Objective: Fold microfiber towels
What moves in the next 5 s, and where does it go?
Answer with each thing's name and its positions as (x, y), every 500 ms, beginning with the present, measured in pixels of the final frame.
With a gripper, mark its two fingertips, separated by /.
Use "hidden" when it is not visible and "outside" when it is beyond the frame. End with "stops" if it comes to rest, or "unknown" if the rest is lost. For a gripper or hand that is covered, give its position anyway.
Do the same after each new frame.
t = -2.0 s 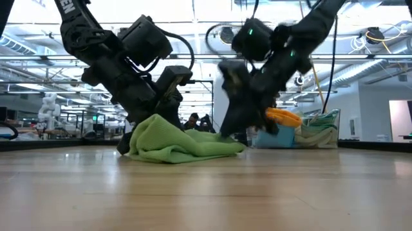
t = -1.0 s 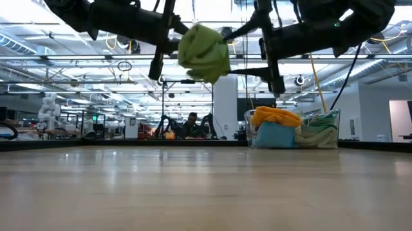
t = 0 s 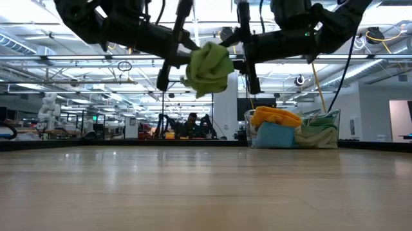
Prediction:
light green microfiber towel: (209, 69) (232, 73) (254, 76) (275, 82) (289, 93) (302, 104) (310, 111) (311, 111) (314, 113) stops
robot's left gripper: (212, 57)/(212, 55) (213, 68)/(217, 56) (213, 69)/(218, 47) (211, 67)/(216, 46) (212, 64)/(217, 42) (212, 63)/(217, 40) (214, 59)/(218, 35) (216, 45)/(218, 25) (211, 48)/(213, 38) (211, 48)/(212, 39) (212, 43)/(212, 33)
robot's right gripper: (206, 51)/(207, 62) (213, 57)/(214, 60) (236, 55)/(237, 57) (273, 67)/(273, 68) (298, 94)/(299, 96) (305, 110)/(309, 112) (305, 96)/(318, 99) (285, 89)/(288, 91) (297, 114)/(297, 114) (295, 100)/(295, 100) (307, 114)/(307, 114)

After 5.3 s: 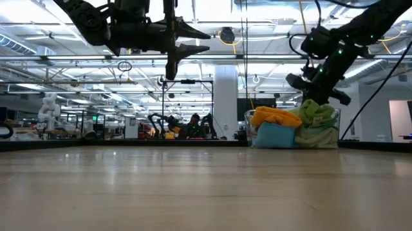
robot's left gripper: (210, 46)/(211, 37) (185, 63)/(188, 56) (168, 60)/(170, 57) (156, 30)/(156, 24) (143, 37)/(142, 32) (141, 48)/(140, 46) (133, 61)/(133, 61) (123, 71)/(123, 71) (115, 72)/(114, 71) (111, 65)/(111, 65) (104, 58)/(103, 58)
robot's right gripper: (302, 114)/(302, 114) (290, 77)/(290, 77) (286, 57)/(286, 57) (305, 3)/(305, 3) (314, 29)/(314, 29) (308, 59)/(308, 59) (310, 68)/(310, 68) (312, 74)/(312, 74) (316, 70)/(316, 70) (320, 67)/(320, 67) (320, 68)/(320, 68)

